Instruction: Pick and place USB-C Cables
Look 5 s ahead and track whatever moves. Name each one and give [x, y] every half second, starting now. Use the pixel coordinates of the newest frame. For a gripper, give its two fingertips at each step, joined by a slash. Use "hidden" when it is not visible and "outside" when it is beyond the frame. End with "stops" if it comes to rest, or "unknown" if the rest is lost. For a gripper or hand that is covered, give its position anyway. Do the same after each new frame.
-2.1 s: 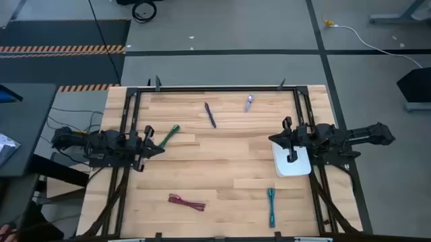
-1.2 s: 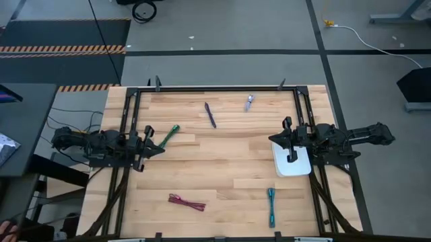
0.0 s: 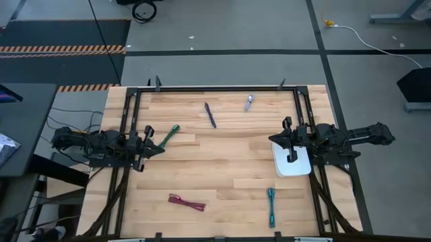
robot's left gripper: [165, 151]/[165, 151] [165, 151]/[165, 151] [165, 151]/[165, 151] [165, 151]/[165, 151] [157, 143]/[157, 143] [154, 132]/[154, 134] [163, 122]/[166, 130] [162, 120]/[167, 128] [155, 126]/[161, 133] [160, 132]/[165, 139] [163, 135]/[168, 142]
robot's right gripper: [268, 138]/[268, 137] [268, 138]/[268, 137] [268, 138]/[268, 137] [268, 138]/[268, 137] [268, 136]/[268, 136] [272, 136]/[272, 135] [276, 130]/[276, 129] [289, 115]/[289, 106] [257, 121]/[258, 110] [244, 130]/[245, 119] [240, 140]/[240, 129]

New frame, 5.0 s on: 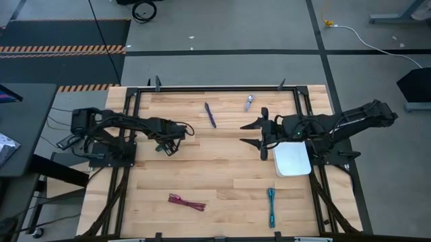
green USB-C cable: [168, 138] [171, 136] [187, 129] [197, 133] [205, 135] [213, 133] [219, 128] [235, 126] [263, 136] [279, 153] [286, 157]
robot's left gripper: [163, 135]/[168, 142] [166, 140]/[167, 142] [186, 130]/[187, 131] [200, 133]/[200, 135] [207, 138]/[208, 139] [211, 139]/[211, 140] [211, 137]/[211, 141] [206, 122]/[209, 134] [204, 120]/[206, 131] stops
robot's right gripper: [240, 140]/[240, 129] [240, 141]/[241, 131] [235, 139]/[237, 129] [219, 136]/[221, 125] [209, 137]/[210, 127] [209, 134]/[210, 127] [210, 132]/[210, 131] [230, 121]/[230, 120] [261, 133]/[261, 133] [277, 142]/[278, 142] [279, 147]/[282, 145]

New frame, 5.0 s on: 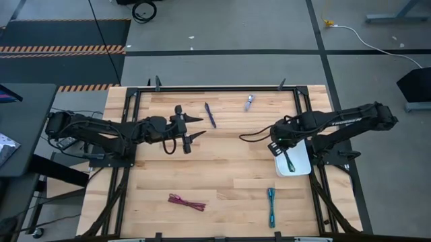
robot's left gripper: [204, 120]/[206, 131] [203, 120]/[206, 131] [199, 117]/[202, 127] [195, 126]/[196, 133] [192, 137]/[193, 143] [191, 137]/[192, 143] [191, 137]/[192, 143] [185, 151]/[185, 156] [177, 184]/[174, 192] [182, 188]/[179, 201] [180, 193]/[178, 206]
robot's right gripper: [279, 147]/[282, 145] [280, 147]/[285, 143] [267, 135]/[271, 130] [247, 133]/[250, 127] [259, 139]/[262, 134] [267, 140]/[271, 136] [274, 139]/[277, 134] [259, 127]/[262, 122] [243, 131]/[246, 125] [244, 138]/[246, 132] [247, 147]/[248, 141]

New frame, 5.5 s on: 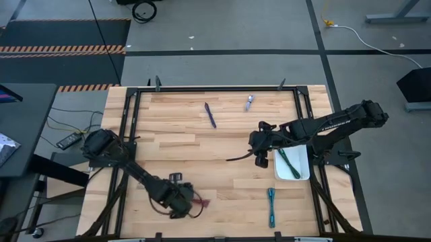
red USB-C cable: [191, 200] [204, 179] [218, 158] [220, 156] [220, 159] [217, 158] [215, 156] [215, 156] [214, 154] [217, 153] [227, 146]
robot's left gripper: [183, 193]/[184, 198] [198, 176]/[198, 178] [214, 154]/[215, 156] [217, 158]/[218, 160] [221, 156]/[222, 159] [222, 157]/[223, 159] [221, 157]/[223, 160] [216, 154]/[218, 157] stops
robot's right gripper: [248, 151]/[249, 144] [246, 151]/[247, 145] [240, 149]/[240, 142] [235, 157]/[234, 148] [230, 160]/[228, 149] [224, 160]/[222, 149] [222, 153]/[222, 152] [227, 161]/[225, 149] [221, 160]/[219, 139] [215, 150]/[216, 140] [220, 143]/[220, 142]

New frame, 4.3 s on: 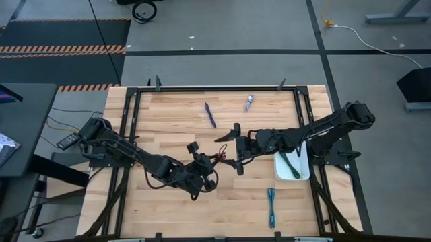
red USB-C cable: [215, 155] [220, 150] [238, 141] [264, 142] [287, 152] [287, 156] [285, 155] stops
robot's left gripper: [218, 155]/[220, 158] [218, 154]/[219, 157] [214, 146]/[218, 156] [212, 137]/[217, 147] [213, 134]/[218, 143] [213, 130]/[218, 140] [213, 132]/[218, 142] [213, 136]/[217, 145] [213, 138]/[217, 148] stops
robot's right gripper: [215, 159]/[215, 141] [217, 147]/[217, 146] [229, 138]/[229, 138] [263, 142]/[263, 142] [286, 147]/[287, 147] [289, 157]/[291, 156] [286, 159]/[291, 154] [276, 158]/[279, 152] [285, 156]/[288, 149] [283, 157]/[285, 151] [284, 154]/[284, 153]

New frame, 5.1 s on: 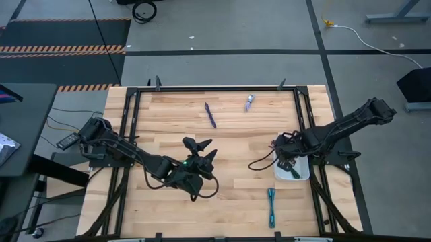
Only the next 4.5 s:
red USB-C cable: [284, 153] [290, 161] stops
robot's left gripper: [212, 139]/[217, 148] [212, 139]/[217, 149] [212, 139]/[217, 148] [214, 141]/[217, 150] [234, 170]/[233, 183] [222, 148]/[226, 158] [226, 143]/[226, 151] [224, 122]/[225, 129] [220, 117]/[221, 122] [223, 122]/[224, 127]
robot's right gripper: [283, 154]/[284, 153] [290, 163]/[291, 163] [293, 162]/[296, 160] [287, 165]/[290, 160] [262, 168]/[261, 162] [264, 189]/[262, 182] [263, 204]/[262, 197] [277, 210]/[272, 205] [280, 197]/[274, 194] [275, 201]/[269, 199]

